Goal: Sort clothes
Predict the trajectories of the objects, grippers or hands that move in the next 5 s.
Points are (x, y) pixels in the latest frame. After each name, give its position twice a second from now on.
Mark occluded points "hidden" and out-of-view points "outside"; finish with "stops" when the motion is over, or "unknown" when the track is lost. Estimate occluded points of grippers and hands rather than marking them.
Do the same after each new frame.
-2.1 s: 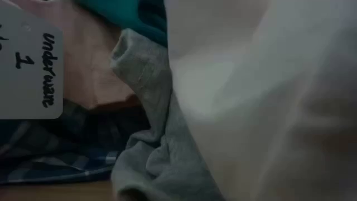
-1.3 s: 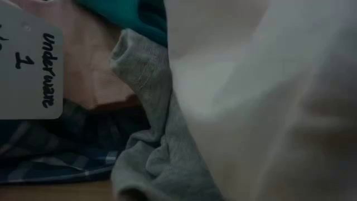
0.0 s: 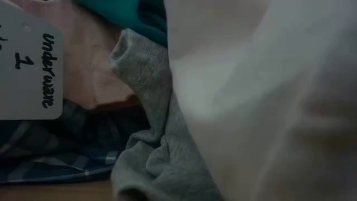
pale pink garment: (268, 95) (268, 95) (268, 95) (268, 96) (267, 97) (266, 97) (265, 98) (262, 100) (240, 96) (212, 87) (212, 87)
white handwritten tag: (29, 64) (29, 65) (28, 66) (27, 69) (27, 72) (26, 75) (25, 81) (20, 101) (27, 135) (45, 155) (45, 155)
teal garment: (134, 16) (134, 16) (134, 16) (133, 16) (132, 17) (132, 17) (130, 18) (126, 20) (123, 23) hidden hidden

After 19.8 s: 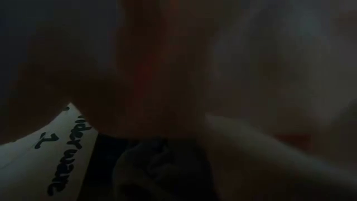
white handwritten tag: (45, 156) (45, 156) (45, 156) (45, 156) (45, 156) (45, 156) (45, 156) (45, 156) (46, 155) (59, 178) (59, 178)

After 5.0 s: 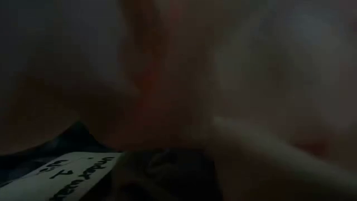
pale pink garment: (211, 90) (211, 90) (211, 90) (211, 90) (211, 90) (211, 90) (211, 90) (211, 90) (211, 93) (207, 96) (206, 97)

